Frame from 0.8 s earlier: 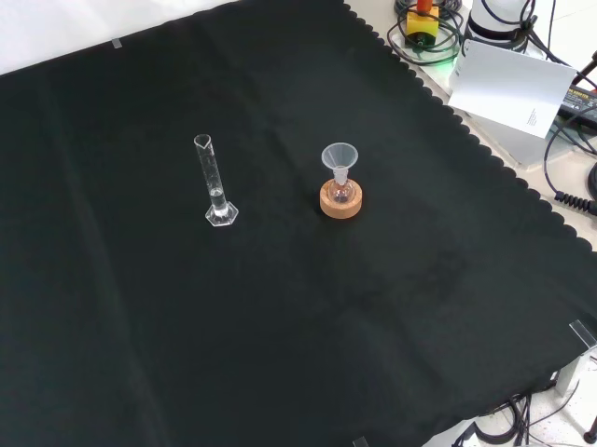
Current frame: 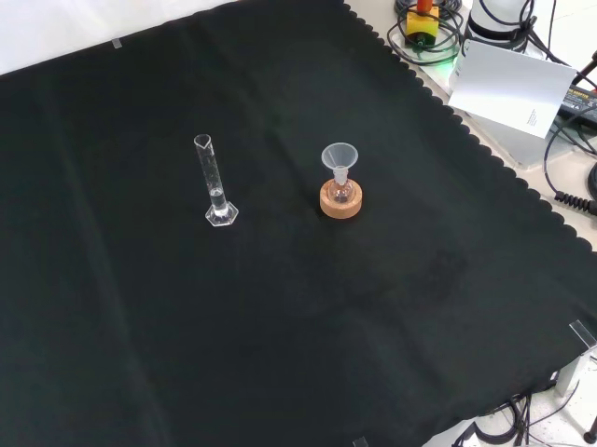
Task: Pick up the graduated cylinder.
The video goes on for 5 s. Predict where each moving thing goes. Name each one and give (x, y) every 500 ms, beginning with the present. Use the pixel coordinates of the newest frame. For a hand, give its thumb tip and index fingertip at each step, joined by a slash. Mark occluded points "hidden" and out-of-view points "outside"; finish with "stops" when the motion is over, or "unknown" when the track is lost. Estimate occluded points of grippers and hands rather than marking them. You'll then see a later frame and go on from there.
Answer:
white and black robot hand: outside outside outside outside (243, 54)/(179, 43) (243, 77)/(173, 67) (239, 100)/(173, 93) (234, 122)/(173, 118) (230, 142)/(173, 142) (229, 151)/(172, 152) (233, 158)/(177, 162)

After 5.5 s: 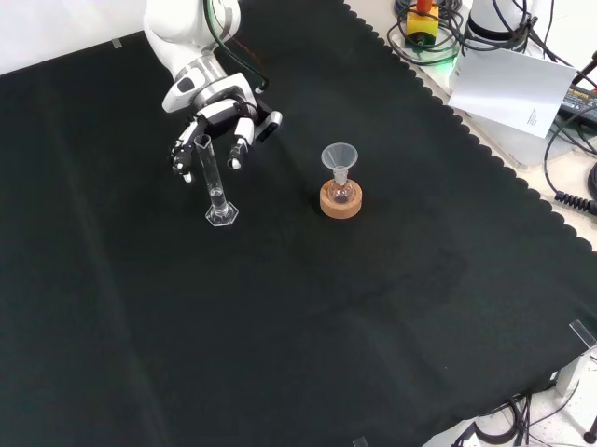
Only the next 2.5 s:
glass graduated cylinder: (214, 183) (214, 183) (214, 183) (214, 182) (214, 173) (214, 166)
white and black robot hand: (235, 166)/(179, 170) (234, 171)/(182, 175) (234, 176)/(184, 181) (232, 180)/(188, 184) (225, 177)/(194, 179) (219, 174)/(200, 174)

